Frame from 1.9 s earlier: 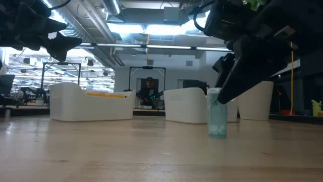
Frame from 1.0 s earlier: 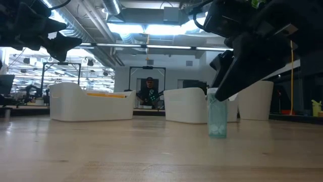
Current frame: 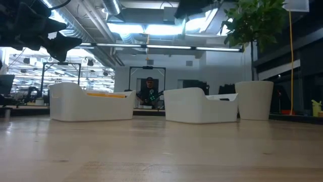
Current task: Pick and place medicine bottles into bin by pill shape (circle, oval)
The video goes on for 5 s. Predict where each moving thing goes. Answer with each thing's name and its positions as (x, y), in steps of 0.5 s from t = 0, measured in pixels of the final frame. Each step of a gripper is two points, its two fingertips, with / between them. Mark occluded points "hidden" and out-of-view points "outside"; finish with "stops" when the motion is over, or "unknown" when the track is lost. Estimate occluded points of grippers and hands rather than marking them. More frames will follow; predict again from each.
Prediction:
teal medicine bottle: (180, 25) (216, 40) (213, 59) (188, 80) (180, 101) (178, 105) stops
robot's right gripper: (177, 16)/(180, 17) (219, 39)/(223, 37) (206, 49)/(209, 52) (184, 70)/(188, 72) (181, 93)/(185, 94) (180, 95)/(184, 96) (179, 95)/(185, 96) (180, 94)/(185, 95) (180, 93)/(186, 93) (189, 57)/(193, 62) outside

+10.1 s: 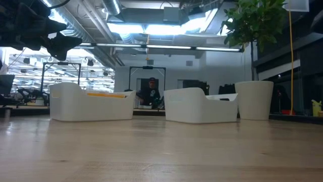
yellow medicine bottle: hidden hidden hidden (197, 64) (203, 78) (207, 91) (206, 102) (206, 103) (206, 103) (206, 103) hidden
robot's right gripper: outside outside/(250, 8) (180, 23)/(183, 24) (193, 58)/(195, 58) (205, 58)/(207, 60) (203, 84)/(205, 85) (199, 99)/(201, 98) stops

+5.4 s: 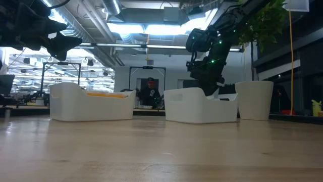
robot's right gripper: (200, 101)/(203, 101) (200, 101)/(203, 101) (198, 101)/(203, 101) (196, 98)/(201, 98) (195, 85)/(201, 86) (204, 44)/(207, 51) (203, 11)/(201, 22) (247, 12)/(236, 25) outside/(280, 5) (283, 3)/(264, 16) outside/(258, 11)

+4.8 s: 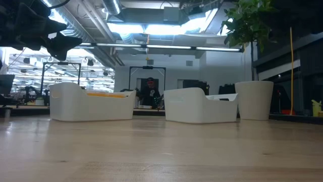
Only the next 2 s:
robot's right gripper: outside/(260, 12) outside outside/(269, 5) (284, 9)/(265, 21) (284, 9)/(265, 22)

